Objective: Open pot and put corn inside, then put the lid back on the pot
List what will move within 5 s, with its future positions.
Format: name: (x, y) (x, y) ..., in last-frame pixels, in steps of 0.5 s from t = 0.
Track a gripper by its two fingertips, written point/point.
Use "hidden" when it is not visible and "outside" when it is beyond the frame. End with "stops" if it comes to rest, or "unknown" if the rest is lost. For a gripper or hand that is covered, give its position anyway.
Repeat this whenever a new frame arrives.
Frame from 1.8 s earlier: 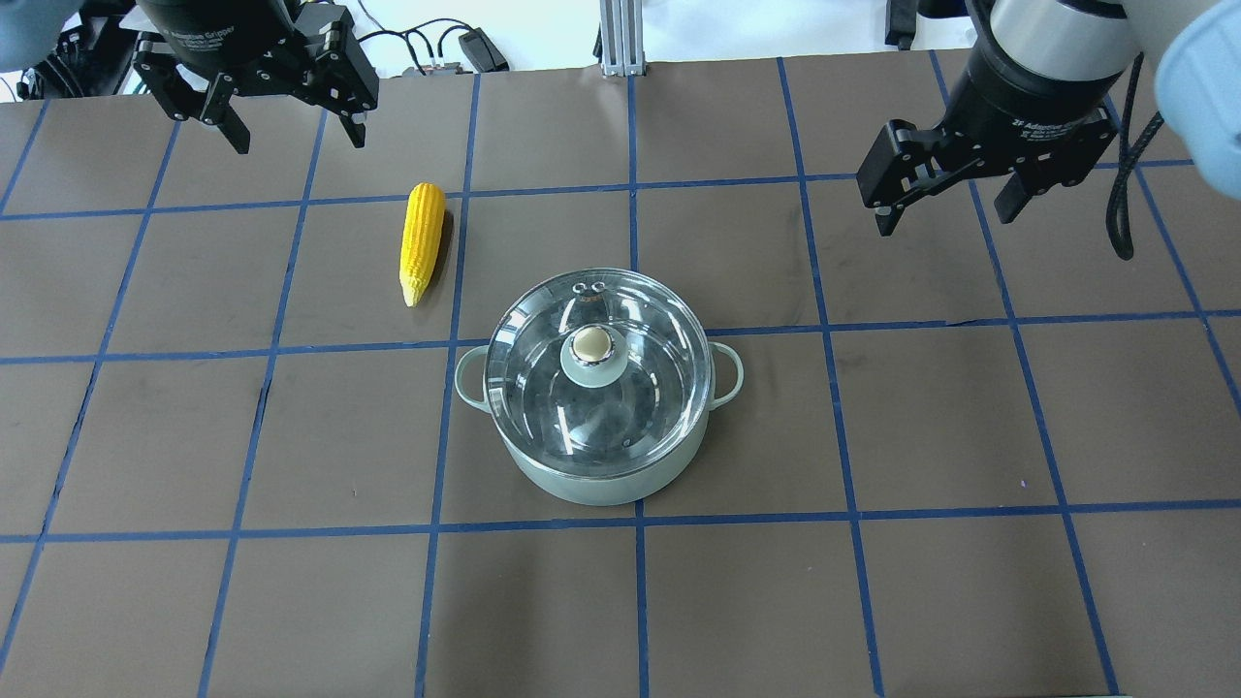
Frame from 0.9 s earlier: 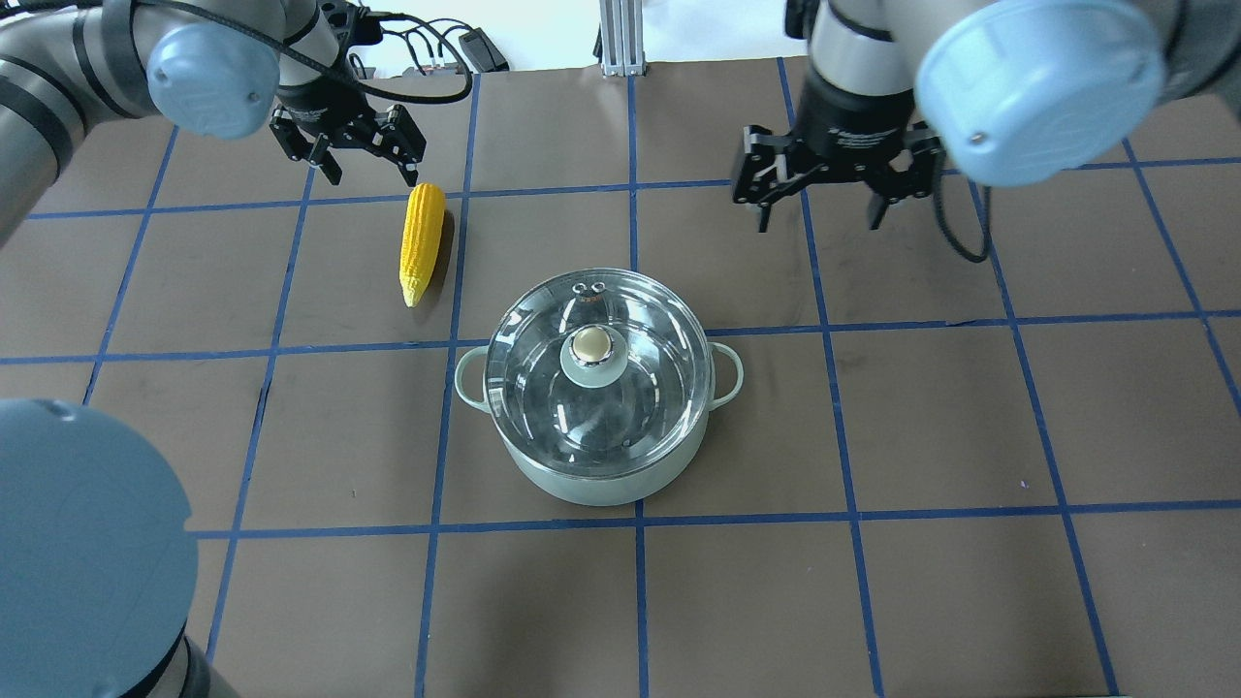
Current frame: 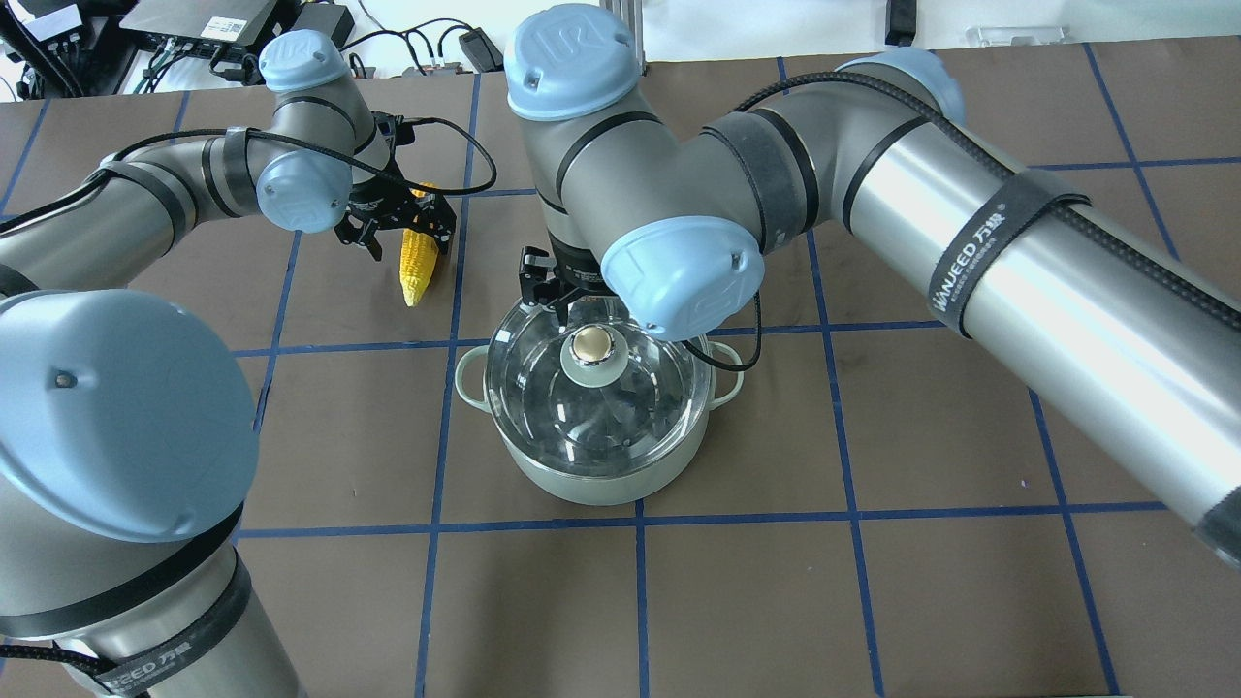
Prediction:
yellow corn cob: (421, 242) (411, 242) (397, 231) (383, 221) (373, 213) (370, 225) (370, 254) (374, 279) (407, 305) (505, 349) (582, 384)
glass pot lid with knob: (599, 370) (599, 370) (599, 370) (599, 370) (599, 370) (599, 370) (599, 367) (606, 353) (677, 313) (804, 298) (902, 287)
robot's left gripper: (383, 256)/(443, 250) (391, 256)/(433, 251) (381, 243)/(403, 240) (360, 225)/(385, 222) (366, 227)/(393, 224) (359, 233)/(387, 231) (362, 280)/(391, 277) (363, 295)/(392, 293) (392, 318)/(421, 316) (489, 354)/(519, 351) (576, 395)/(604, 394)
robot's right gripper: (569, 317)/(656, 321) (564, 356)/(646, 358) (568, 360)/(630, 362) (564, 356)/(621, 358) (567, 352)/(623, 354) (571, 348)/(624, 350) (573, 347)/(618, 350) (575, 331)/(622, 333) (655, 275)/(706, 277) (853, 242)/(911, 241) (882, 249)/(941, 246)

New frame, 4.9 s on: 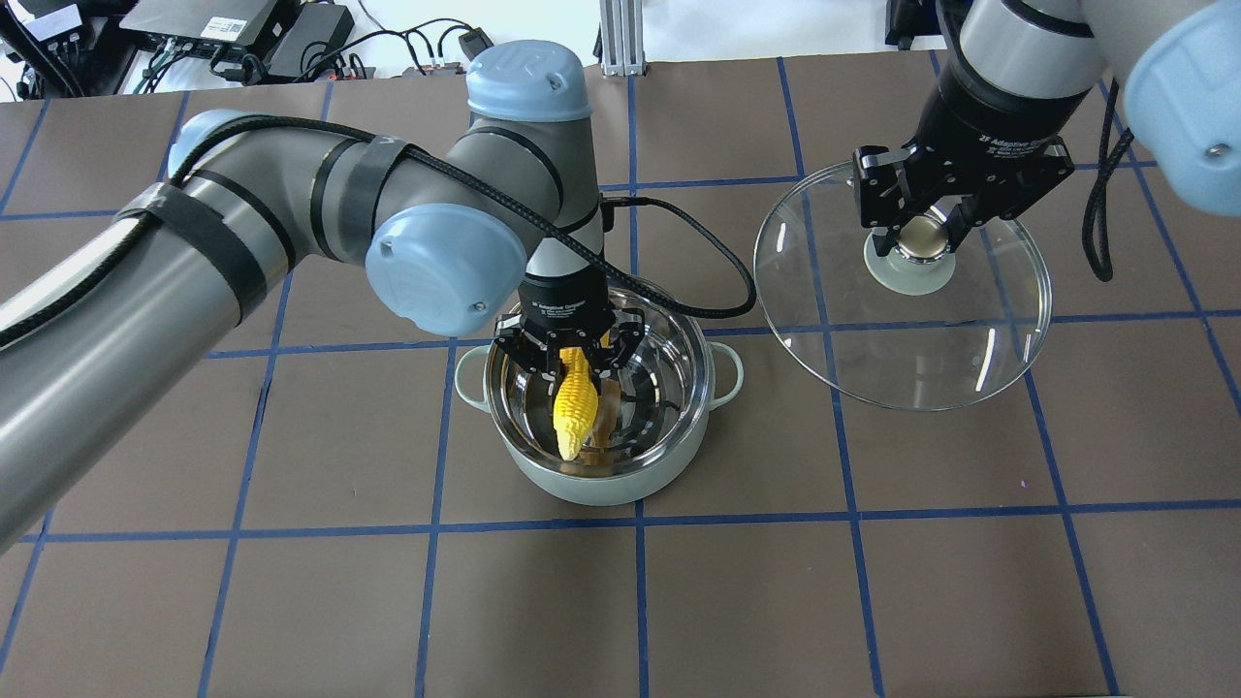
yellow corn cob: (580, 384) (591, 385) (603, 385) stops
glass pot lid with knob: (902, 287) (901, 288) (900, 288) (862, 288) (742, 286) (659, 314) (600, 361) (593, 368) stops
robot's left gripper: (567, 391)/(596, 390) (588, 388)/(618, 386) (573, 360)/(644, 354) (441, 341)/(530, 335) (242, 283)/(344, 269) (230, 276)/(333, 255) (237, 270)/(339, 251) (241, 265)/(343, 245) (244, 247)/(344, 227) stops
robot's right gripper: (882, 248)/(941, 245) (883, 251)/(942, 248) (882, 252)/(941, 248) (879, 251)/(938, 248) (763, 227)/(818, 227) (599, 278)/(648, 283) (567, 331)/(613, 337) (570, 349)/(615, 355) stops

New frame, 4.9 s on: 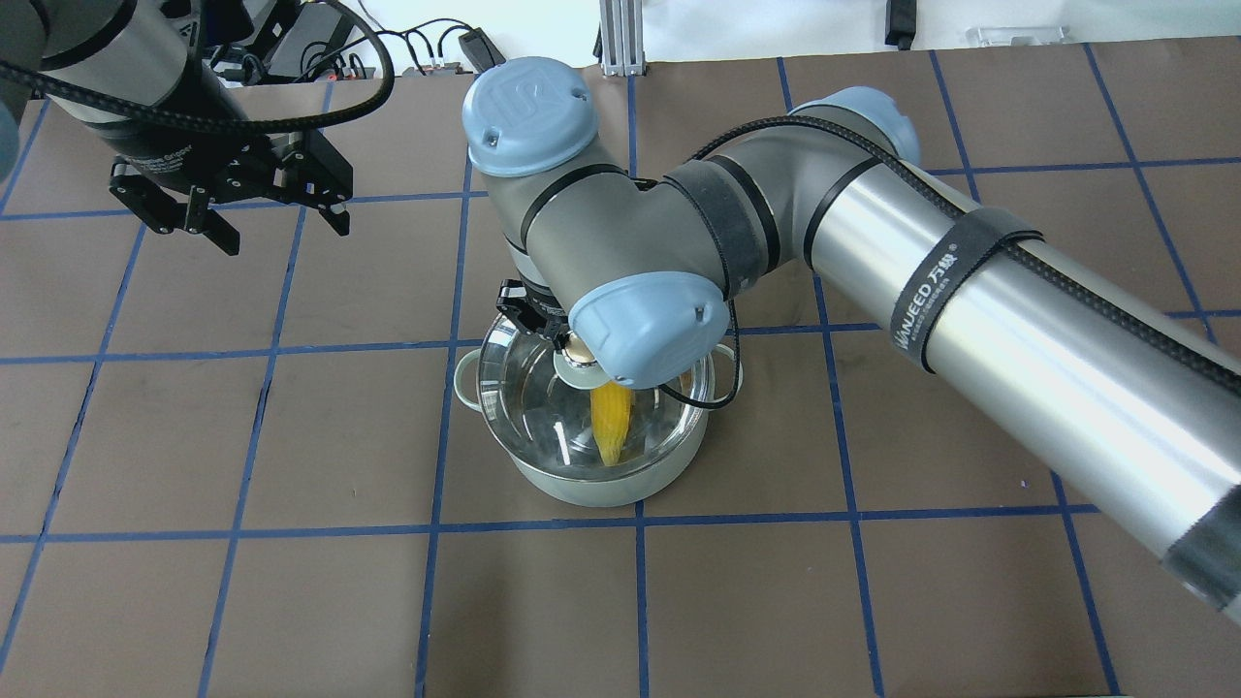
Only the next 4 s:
robot's right gripper: (567, 348)/(612, 353) (568, 347)/(613, 353) (571, 346)/(616, 351) (571, 347)/(615, 352) (568, 345)/(620, 351) (563, 341)/(625, 348) (595, 273)/(690, 279) (796, 214)/(902, 210) (844, 218)/(949, 206)

